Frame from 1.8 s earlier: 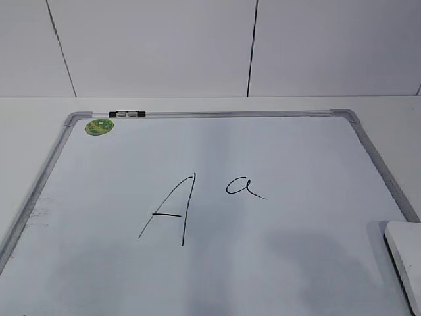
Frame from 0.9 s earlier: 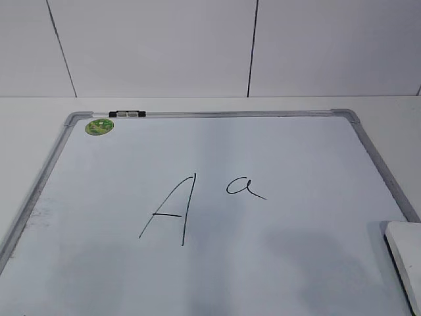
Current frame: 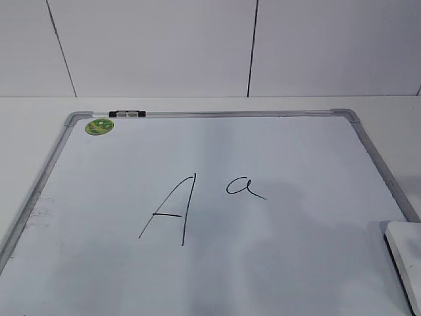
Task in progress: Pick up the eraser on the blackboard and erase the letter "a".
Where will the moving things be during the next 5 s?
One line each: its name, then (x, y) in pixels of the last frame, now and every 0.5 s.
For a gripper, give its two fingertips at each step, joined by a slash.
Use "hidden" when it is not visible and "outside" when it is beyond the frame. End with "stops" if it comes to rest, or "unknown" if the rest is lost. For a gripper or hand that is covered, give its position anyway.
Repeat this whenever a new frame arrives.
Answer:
robot's right gripper: outside outside outside outside outside (417, 270)/outside (409, 276)/outside (404, 277)/outside (402, 270)/outside (400, 275)/outside (398, 281)/outside

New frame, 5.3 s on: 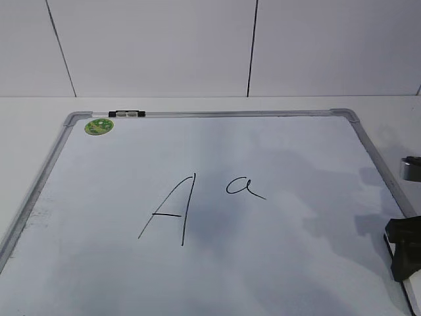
white board eraser: (420, 269) (420, 269) (420, 262) (394, 237) (359, 208) (334, 191) (329, 196) (324, 201) stops
robot's left gripper: outside outside outside outside outside outside outside outside outside (24, 162)/(40, 159) (35, 183)/(50, 181)
robot's right gripper: (401, 281)/outside (404, 281)/outside (404, 274)/outside (393, 247)/outside (338, 189)/(376, 181) (303, 211)/(338, 198) (300, 213)/(334, 199) stops

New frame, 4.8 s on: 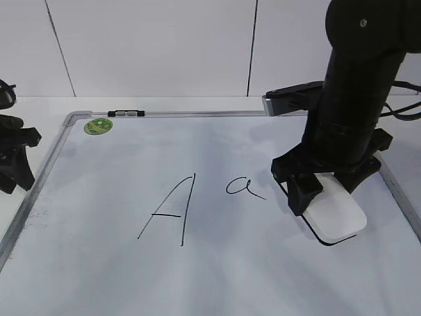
white board eraser: (322, 202) (322, 202) (321, 201) (315, 199) (293, 191) (274, 187) (272, 193) (251, 204) (254, 194) (257, 185) (265, 144)
robot's left gripper: (33, 178)/(48, 176) (38, 190)/(52, 188) (40, 190)/(50, 188) (46, 189)/(47, 188) stops
robot's right gripper: (299, 212)/(333, 198) (299, 212)/(333, 198) (299, 212)/(333, 198) (294, 206)/(328, 193) (268, 191)/(299, 179) (255, 194)/(284, 183) (252, 202)/(281, 191) (229, 218)/(257, 202) (242, 208)/(272, 196) (251, 196)/(281, 186) (238, 148)/(270, 139)

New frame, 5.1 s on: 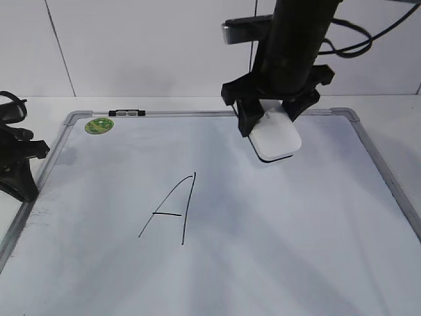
white board eraser: (268, 128) (323, 100) (402, 104) (420, 137) (420, 152) (413, 182) (407, 190) (392, 175) (392, 187) (390, 187) (388, 186)
robot's right gripper: (246, 132)/(279, 123) (292, 103)/(331, 92) (378, 118)/outside (406, 150)/outside (407, 163)/outside (392, 188)/outside (385, 199)/outside (369, 182)/(406, 181) (372, 196)/(408, 195) (370, 195)/(406, 194) (368, 193)/(404, 192)

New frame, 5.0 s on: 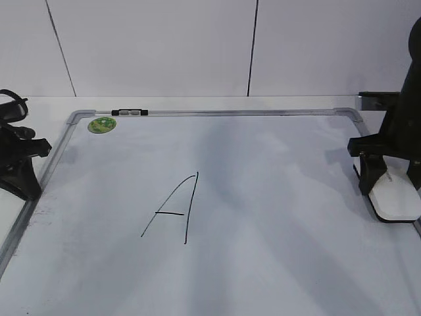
white board eraser: (388, 186) (387, 187) (384, 189) (380, 191) stops
robot's left gripper: (51, 186)/(53, 186) (52, 186)/(54, 186) (52, 186)/(54, 185) (52, 185)/(55, 185) (52, 185)/(57, 184) (48, 160)/(68, 155) (32, 124)/(53, 119) (2, 78)/(24, 72) outside outside outside
robot's right gripper: (368, 193)/(404, 192) (367, 193)/(402, 193) (359, 195)/(407, 194) (358, 194)/(407, 194) (355, 172)/(404, 172) (353, 166)/(402, 166) (358, 141)/(410, 143) (402, 60)/outside outside outside outside

